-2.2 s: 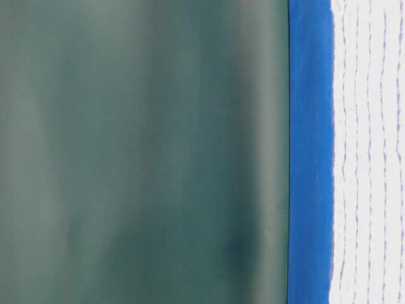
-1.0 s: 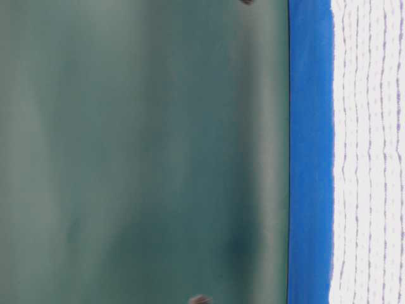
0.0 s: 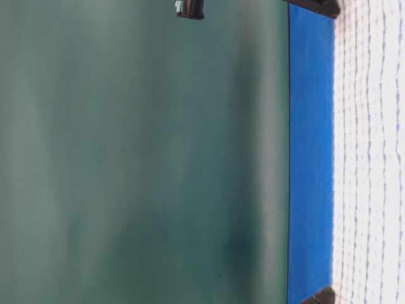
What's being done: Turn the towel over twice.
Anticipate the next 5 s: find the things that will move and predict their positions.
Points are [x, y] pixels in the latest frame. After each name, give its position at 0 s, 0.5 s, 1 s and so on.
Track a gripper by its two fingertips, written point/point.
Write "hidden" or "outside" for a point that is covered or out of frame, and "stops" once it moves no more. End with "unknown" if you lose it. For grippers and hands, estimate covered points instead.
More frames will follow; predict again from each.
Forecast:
blue and white striped towel: [370, 153] [362, 152] [295, 152] [227, 146] [219, 148] [281, 148] [346, 151] [366, 152] stops
left gripper: [334, 293]/[330, 288] [315, 291]/[311, 286] [193, 284]/[190, 279] [118, 285]/[115, 280] [123, 290]/[119, 285] outside outside outside outside outside outside
right gripper: [340, 11]/[335, 17] [319, 13]/[315, 18] [214, 14]/[211, 19] [134, 9]/[130, 14] [122, 5]/[118, 10] outside outside outside outside outside outside

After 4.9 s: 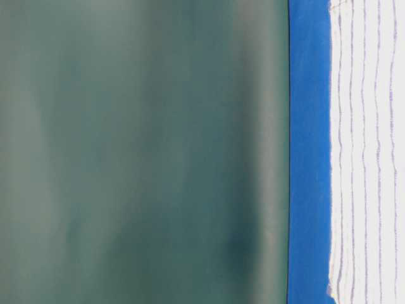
blue and white striped towel: [368, 152] [368, 152] [368, 152] [368, 152] [368, 152] [368, 152] [368, 152] [364, 152] [322, 155] [239, 153] [212, 156]
left gripper: outside outside outside outside outside [327, 294]/[319, 289] [340, 294]/[333, 288] [326, 297]/[321, 292] [239, 295]/[235, 290] [131, 299]/[127, 295] outside
right gripper: outside outside outside outside outside [321, 8]/[317, 14] [339, 6]/[334, 13] [326, 9]/[321, 15] [256, 13]/[252, 19] [151, 8]/[147, 14] [123, 5]/[119, 10]

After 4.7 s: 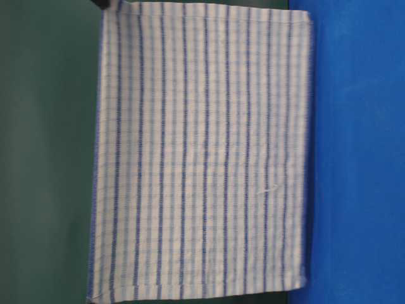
blue and white striped towel: [201, 151] [219, 160] [307, 153] [344, 154] [363, 153] stops
right gripper: [109, 4]/[105, 9] [131, 6]/[128, 11] outside outside outside outside outside outside outside outside outside

